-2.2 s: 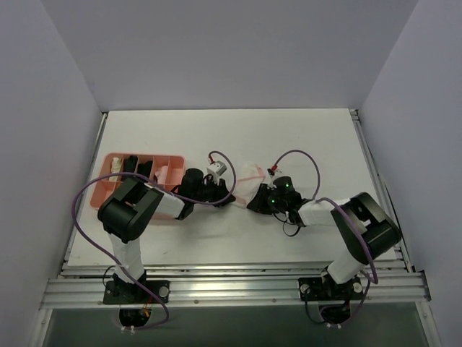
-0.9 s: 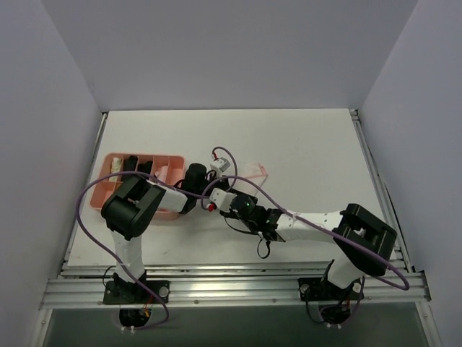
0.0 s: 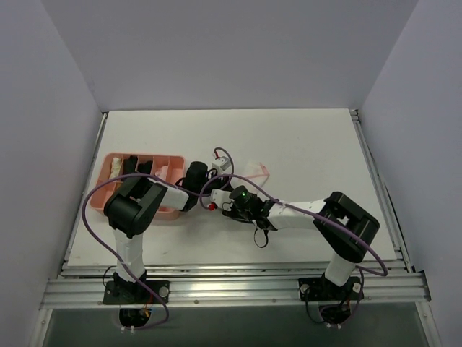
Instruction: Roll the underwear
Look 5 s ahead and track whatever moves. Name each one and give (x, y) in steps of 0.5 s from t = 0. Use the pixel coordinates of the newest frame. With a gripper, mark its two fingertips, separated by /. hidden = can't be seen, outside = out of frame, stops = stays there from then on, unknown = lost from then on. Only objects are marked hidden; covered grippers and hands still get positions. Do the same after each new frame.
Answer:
white underwear with pink trim: (250, 182) (250, 180) (250, 179) (249, 179) (249, 180) (249, 185) (251, 190) (253, 193) (256, 194) stops
robot's left gripper: (237, 195)/(239, 197) (238, 195)/(240, 196) (237, 192)/(239, 194) (220, 188)/(226, 189) (206, 169)/(211, 168) (204, 108)/(210, 113) (220, 154)/(223, 163) (234, 185)/(232, 195) (240, 197)/(236, 207) (240, 200)/(236, 207) (239, 204)/(238, 205)
robot's right gripper: (240, 207)/(242, 199) (241, 201)/(243, 193) (239, 198)/(239, 197) (233, 196)/(233, 196) (234, 196)/(234, 196) (235, 201)/(235, 201) (236, 203)/(236, 203) (236, 208)/(236, 207) (238, 209)/(239, 209) stops

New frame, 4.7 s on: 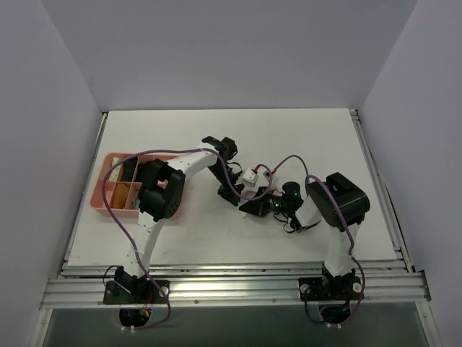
white underwear with pink trim: (258, 195) (259, 194) (262, 194) (264, 194) (265, 194) (266, 194) (266, 194) (265, 193) (264, 192) (258, 185) (253, 182)
robot's left gripper: (239, 203)/(237, 206) (241, 203)/(240, 204) (244, 203)/(243, 204) (248, 201)/(248, 202) (249, 201)/(248, 202) (249, 201)/(248, 202) (249, 201)/(248, 202) (249, 201)/(249, 202) (249, 201)/(249, 202) (237, 186)/(236, 190) (218, 175)/(219, 178)
robot's right gripper: (241, 210)/(241, 210) (241, 208)/(242, 208) (254, 201)/(257, 201) (262, 198)/(269, 199) (277, 197)/(284, 200) (243, 213)/(252, 212) (240, 205)/(247, 200) (248, 212)/(253, 205) (250, 207)/(251, 206) (242, 200)/(243, 199) (240, 196)/(241, 195)

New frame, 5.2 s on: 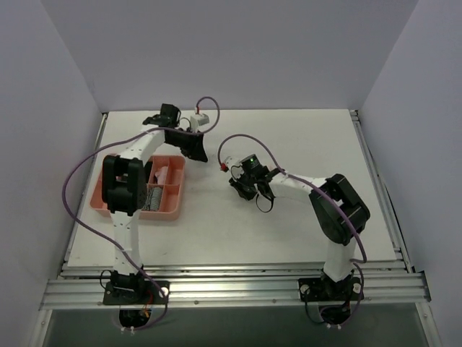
robot's left gripper: (205, 158)/(208, 160) (204, 136)/(208, 143) (227, 178)/(226, 186) (229, 189)/(228, 197) (231, 188)/(229, 196) (232, 195)/(232, 195) (236, 196)/(236, 197) (241, 196)/(241, 196) stops
robot's right gripper: (239, 196)/(240, 195) (233, 196)/(234, 196) (232, 196)/(232, 196) (232, 198)/(232, 198) (232, 198)/(232, 198) (234, 200)/(235, 200) (248, 201)/(251, 201) (273, 183)/(282, 184) (277, 191)/(285, 193) (230, 216)/(240, 211) (237, 206)/(241, 200)

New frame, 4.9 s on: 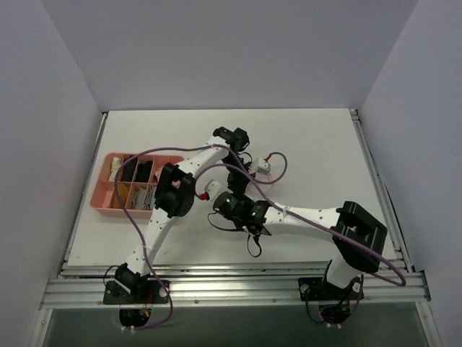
white underwear with pink trim: (257, 187) (257, 187) (256, 187) (253, 184) (250, 182) (249, 179) (246, 179) (249, 181) (253, 182) stops
robot's left gripper: (243, 196)/(243, 196) (243, 196)/(243, 197) (243, 197)/(243, 197) (243, 196)/(243, 197) (229, 184)/(230, 187) (214, 170)/(215, 172) (188, 136)/(193, 138) (202, 128)/(206, 132) (231, 160)/(232, 168) (243, 185)/(241, 193) (242, 183)/(239, 192)
robot's right gripper: (234, 208)/(239, 201) (244, 202)/(247, 195) (245, 203)/(247, 197) (246, 199)/(246, 199) (242, 197)/(242, 196) (240, 195)/(241, 194) (237, 192)/(237, 192) (238, 192)/(239, 192) stops

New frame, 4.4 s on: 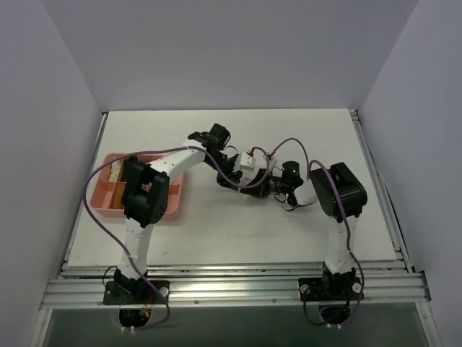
robot's left gripper: (239, 182)/(238, 189) (242, 183)/(240, 191) (242, 187)/(241, 189) (248, 192)/(247, 193) (252, 193)/(251, 194) (248, 200)/(247, 201) (243, 204)/(242, 205) stops
robot's right gripper: (241, 194)/(242, 193) (241, 194)/(241, 194) (241, 193)/(242, 193) (249, 194)/(254, 195) (270, 188)/(276, 189) (251, 186)/(254, 186) (263, 189)/(269, 191) (268, 186)/(277, 188) (234, 223)/(243, 219) (236, 209)/(240, 202) (244, 209)/(248, 201)

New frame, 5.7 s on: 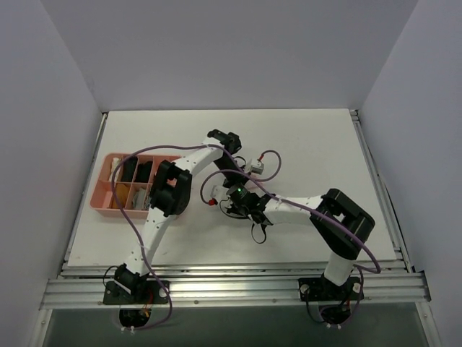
white underwear with pink trim: (249, 190) (242, 187) (240, 186) (239, 186) (238, 186) (237, 186) (239, 186) (240, 185) (240, 186) (238, 190) (236, 193)
robot's left gripper: (241, 200)/(240, 202) (220, 182)/(220, 184) (209, 171)/(209, 173) (186, 123)/(188, 124) (184, 122)/(186, 124) (211, 133)/(214, 141) (225, 179)/(225, 188) (231, 185)/(230, 194) (232, 192)/(232, 193) (233, 196)/(232, 196) (228, 200)/(228, 200)
robot's right gripper: (244, 205)/(244, 204) (235, 201)/(236, 200) (233, 202)/(234, 201) (231, 201)/(231, 200) (227, 198)/(227, 198) (231, 199)/(231, 199) (233, 198)/(233, 199) (233, 198)/(233, 199) (235, 198)/(235, 199) (249, 199)/(254, 200) (250, 207)/(257, 207)

